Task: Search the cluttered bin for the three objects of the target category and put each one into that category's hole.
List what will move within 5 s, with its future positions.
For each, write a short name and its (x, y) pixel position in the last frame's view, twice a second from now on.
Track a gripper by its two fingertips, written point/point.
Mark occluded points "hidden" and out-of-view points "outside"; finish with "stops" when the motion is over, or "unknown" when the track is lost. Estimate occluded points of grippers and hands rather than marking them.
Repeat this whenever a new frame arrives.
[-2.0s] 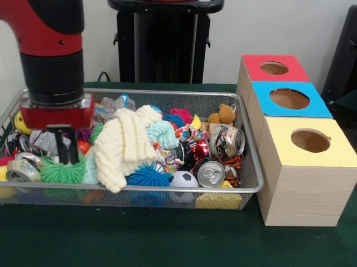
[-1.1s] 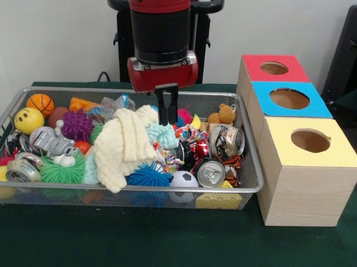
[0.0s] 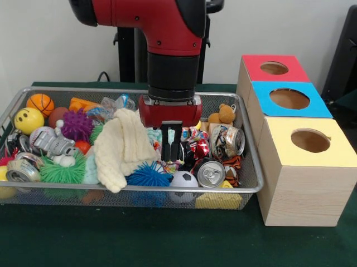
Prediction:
crumpled multicolored paper: (166, 158) (166, 158) (166, 158) (166, 158) (167, 159) (169, 160) (171, 161) (171, 161) (167, 162) (157, 162) (157, 163)
cream cloth: (126, 146) (126, 146) (126, 146) (126, 146) (130, 145) (137, 144) (143, 142) (142, 143) (135, 145) (122, 150) (120, 152)
mint green cloth: (132, 150) (132, 150) (132, 150) (132, 150) (131, 152) (130, 154) (129, 155) (129, 155) (128, 155) (126, 156) (126, 157)
gripper: (168, 162)/(168, 162) (168, 153)/(168, 153) (180, 149)/(157, 148) (169, 145)/(147, 143) (165, 153)/(144, 151) (179, 156)/(159, 155) (191, 157)/(171, 157) (190, 160)/(170, 159) (179, 161)/(159, 161) (158, 168)/(137, 167) (160, 170)/(139, 169)

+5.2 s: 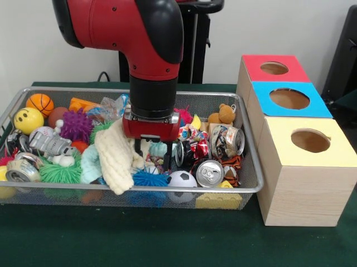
crumpled multicolored paper: (157, 163) (158, 166) (159, 168) (161, 168) (164, 166) (162, 155) (144, 150) (125, 151) (126, 153) (124, 150) (109, 125)
cream cloth: (120, 152) (125, 155) (128, 157) (128, 157) (129, 156) (123, 152) (112, 146) (103, 142) (104, 144) (102, 142) (95, 133)
mint green cloth: (126, 157) (125, 159) (125, 161) (125, 161) (126, 160) (126, 158) (129, 155) (133, 153) (133, 154) (133, 153) (131, 150)
blue spiky ball with white eyes: (148, 186) (149, 186) (151, 187) (152, 187) (153, 187) (151, 182) (137, 178) (122, 176) (124, 177) (122, 175) (101, 155)
gripper: (160, 170)/(139, 169) (164, 182)/(144, 182) (166, 188)/(145, 188) (153, 188)/(153, 188) (155, 187)/(155, 187) (156, 175)/(156, 175) (125, 166)/(125, 166) (99, 174)/(99, 174) (104, 180)/(103, 180) (101, 179)/(101, 179) (92, 149)/(91, 149)

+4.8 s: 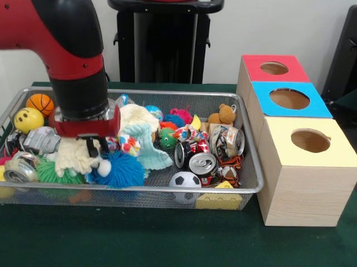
crumpled multicolored paper: (123, 145) (88, 96) (47, 76) (47, 96) (76, 124) (103, 136) (110, 140) (116, 139) (123, 129) stops
cream cloth: (101, 139) (86, 125) (59, 125) (57, 130) (62, 140) (68, 146) (71, 144) (76, 141) (83, 137) (80, 137) (80, 137)
mint green cloth: (132, 151) (129, 149) (128, 148) (128, 148) (134, 147) (141, 145) (143, 145) stops
blue spiky ball with white eyes: (118, 171) (74, 130) (31, 113) (32, 132) (65, 161) (91, 172) (94, 171) (97, 170) (97, 170) (95, 172) (94, 172)
gripper: (98, 166)/(98, 166) (66, 116)/(66, 116) (15, 90)/(15, 90) (24, 115)/(24, 115) (67, 144)/(66, 144) (115, 156)/(92, 157) (122, 159)/(99, 161) (127, 158)/(105, 160) (144, 135)/(122, 137) (161, 108)/(139, 109) (159, 109)/(137, 109)

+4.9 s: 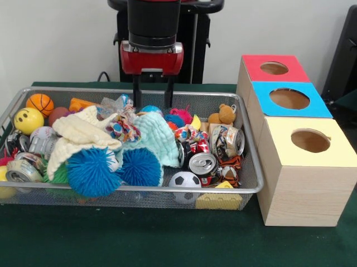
gripper: (160, 109)/(138, 109) (143, 99)/(121, 97) (121, 82)/(97, 78) (118, 90)/(94, 86) (125, 125)/(102, 123) (139, 136)/(117, 135) (146, 137)/(124, 136) (150, 133)/(128, 132) (142, 118)/(118, 117) (133, 112)/(109, 110) (138, 124)/(115, 123)

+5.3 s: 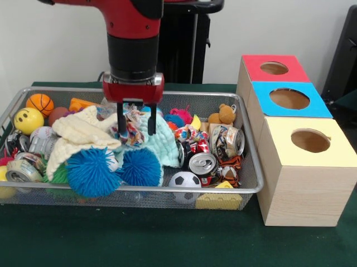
crumpled multicolored paper: (128, 130) (129, 131) (120, 123) (117, 119) (119, 119) (118, 117) (125, 101) (130, 93) (139, 79) (164, 62) (176, 53)
gripper: (145, 135)/(123, 135) (147, 140)/(126, 140) (129, 130)/(108, 129) (111, 123)/(111, 123) (112, 124)/(112, 124) (111, 120)/(111, 120) (119, 97)/(119, 97) (124, 85)/(124, 85) (133, 73)/(133, 73) (166, 46)/(166, 46) (179, 39)/(179, 39)

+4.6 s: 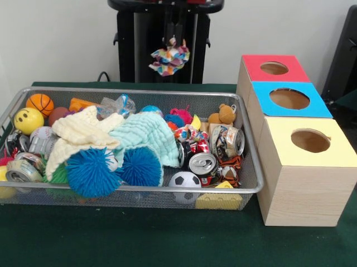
crumpled multicolored paper: (170, 58) (177, 52) (179, 48) (211, 44) (224, 40) (224, 38) (248, 43) (273, 53) (271, 65) (271, 69) (286, 73)
gripper: (171, 44)/(171, 44) (178, 38)/(178, 38) (178, 35)/(178, 35) (214, 30)/(214, 30) (227, 26)/(227, 26) (222, 23)/(222, 23) (247, 29)/(247, 29) (276, 40)/(276, 40) (269, 54)/(269, 54) (272, 57)/(272, 57) (287, 61)/(287, 61)

